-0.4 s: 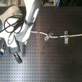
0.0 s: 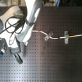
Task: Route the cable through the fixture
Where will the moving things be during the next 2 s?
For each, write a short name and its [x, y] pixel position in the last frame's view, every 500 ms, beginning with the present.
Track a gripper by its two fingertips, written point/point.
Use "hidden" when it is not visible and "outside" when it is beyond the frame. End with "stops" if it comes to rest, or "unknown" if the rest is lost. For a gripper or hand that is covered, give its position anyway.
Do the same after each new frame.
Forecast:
robot's right gripper: [18, 33]/[17, 32] [18, 33]/[18, 32] [17, 33]/[17, 33] [16, 33]/[17, 32] [16, 33]/[16, 32]

